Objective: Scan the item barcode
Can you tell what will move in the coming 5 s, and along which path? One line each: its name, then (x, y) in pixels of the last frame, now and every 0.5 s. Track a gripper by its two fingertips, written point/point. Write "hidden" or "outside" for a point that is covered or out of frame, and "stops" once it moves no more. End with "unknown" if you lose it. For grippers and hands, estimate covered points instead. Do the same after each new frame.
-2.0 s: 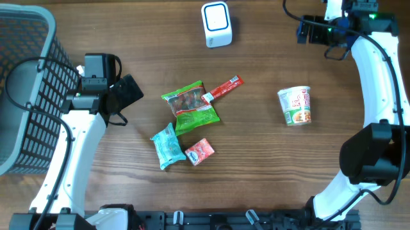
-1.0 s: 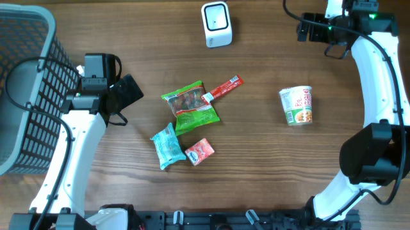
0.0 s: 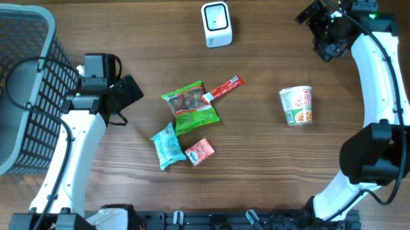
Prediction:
red stick sachet: (222, 89) (222, 89) (222, 89) (222, 89) (223, 89) (224, 89) (228, 102) (233, 106) hidden (227, 16) (228, 27)
right gripper: (322, 56)/(299, 20) (270, 59)/(275, 40) (201, 97)/(196, 78) (206, 89)/(205, 69) (212, 95)/(210, 80) (218, 100)/(215, 91) (230, 114)/(229, 109) (240, 123)/(238, 118) (221, 56)/(224, 53) (229, 20)/(233, 19) (229, 31)/(233, 31)

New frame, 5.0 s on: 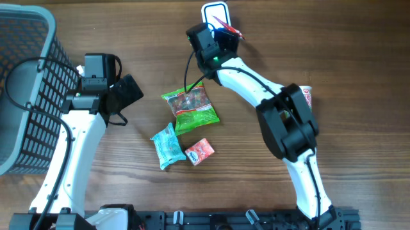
red stick sachet: (228, 27) (261, 100) (259, 114) stops
teal packet: (168, 146) (168, 146) (168, 146) (168, 146) (168, 146) (167, 147) (165, 148) (225, 119) (238, 127) (245, 137) (245, 140)
right gripper: (229, 31)/(233, 31) (258, 106)/(263, 103) (250, 114)/(264, 110) (186, 147)/(178, 132) (197, 153)/(188, 138) (182, 153)/(176, 141) (167, 153)/(163, 143) (231, 124)/(228, 118) (234, 135)/(231, 125) (240, 137)/(236, 130) (245, 141)/(242, 135)

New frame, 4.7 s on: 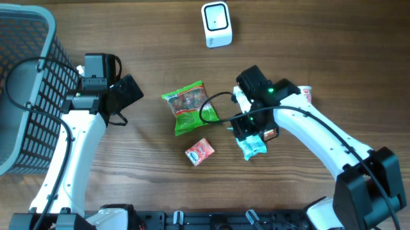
teal packet: (248, 141) (243, 140) (242, 134) (240, 114) (229, 57) (223, 4) (229, 9) (233, 33) (249, 79) (262, 99) (261, 96)
right gripper: (242, 138)/(238, 132) (246, 143)/(245, 138) (251, 141)/(251, 136) (251, 122)/(251, 118) (237, 67)/(238, 63) (224, 15)/(227, 13) (227, 11)/(232, 12) (233, 35)/(236, 33) (251, 78)/(248, 69) (241, 105)/(235, 90) (190, 130)/(184, 114)

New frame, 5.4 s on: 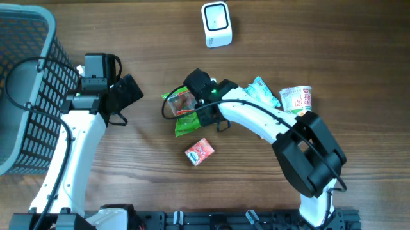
green snack bag: (191, 107) (193, 106) (193, 106) (193, 106) (193, 106) (195, 104) (203, 98) (204, 96) (207, 99) (210, 102) (230, 104)
right gripper: (203, 125)/(198, 110) (187, 116)/(181, 96) (195, 130)/(191, 114) (200, 122)/(196, 109) (195, 118)/(190, 99) (186, 131)/(183, 116) (207, 111)/(205, 97) (207, 99)/(204, 84) (210, 98)/(209, 88) (214, 97)/(214, 91) (238, 98)/(238, 94)

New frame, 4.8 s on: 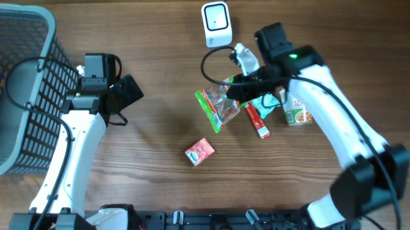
red stick sachet: (255, 117) (255, 117) (255, 117) (255, 117) (255, 117) (255, 117) (255, 117) (255, 117) (255, 117) (254, 119) (248, 129)
green snack bag: (223, 102) (240, 107) (240, 104) (227, 112) (234, 98) (206, 30) hidden hidden hidden (275, 79) (261, 117)
right gripper: (228, 96)/(228, 91) (252, 100)/(252, 97) (251, 97)/(251, 94) (229, 109)/(229, 105) (236, 95)/(236, 91) (213, 41)/(214, 36) (206, 17)/(209, 13) (206, 8)/(210, 5) (218, 23)/(220, 19) (276, 64)/(272, 56) (257, 92)/(249, 73)

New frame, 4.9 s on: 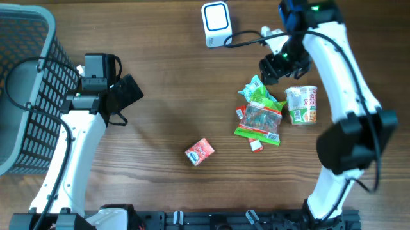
small red tissue pack: (199, 151) (199, 151) hidden hidden (211, 141) (211, 141) (210, 141) hidden hidden (214, 110) (214, 110)
right gripper: (270, 83)/(261, 64) (205, 127)/(198, 109) (196, 153)/(186, 137) (193, 171)/(181, 156) (202, 152)/(192, 137) (217, 136)/(210, 123) (221, 142)/(217, 133) (219, 139)/(220, 129) (216, 129)/(223, 119) (214, 116)/(225, 108) (213, 125)/(217, 113)

